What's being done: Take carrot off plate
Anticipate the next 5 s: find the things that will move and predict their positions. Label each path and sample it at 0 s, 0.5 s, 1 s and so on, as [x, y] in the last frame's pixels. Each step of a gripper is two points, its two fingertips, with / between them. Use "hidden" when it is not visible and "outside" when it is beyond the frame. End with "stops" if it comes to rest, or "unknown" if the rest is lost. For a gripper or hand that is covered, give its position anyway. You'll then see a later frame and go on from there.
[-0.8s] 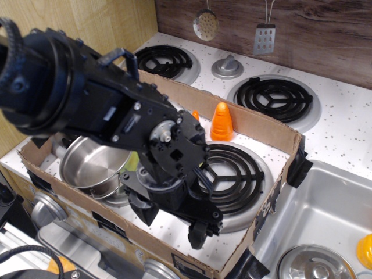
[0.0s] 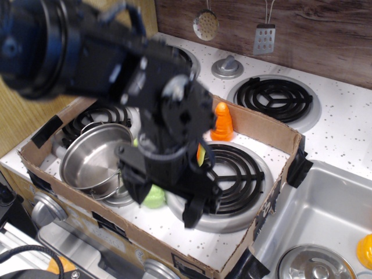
orange toy carrot with green stem: [188, 148] [188, 148] [187, 147] [185, 147] [183, 146] [181, 144] [180, 134] [174, 98] [165, 82] [157, 76] [151, 82]
black robot gripper: [139, 203]/[189, 227] [155, 153]/[203, 175] [164, 127]/[209, 146] [162, 137]/[203, 153] [161, 147]/[197, 161] [160, 154]/[192, 165] [160, 146]/[189, 157] [151, 111]/[176, 124] [140, 96]/[153, 108] [133, 92]/[140, 102] [129, 96]/[136, 107]

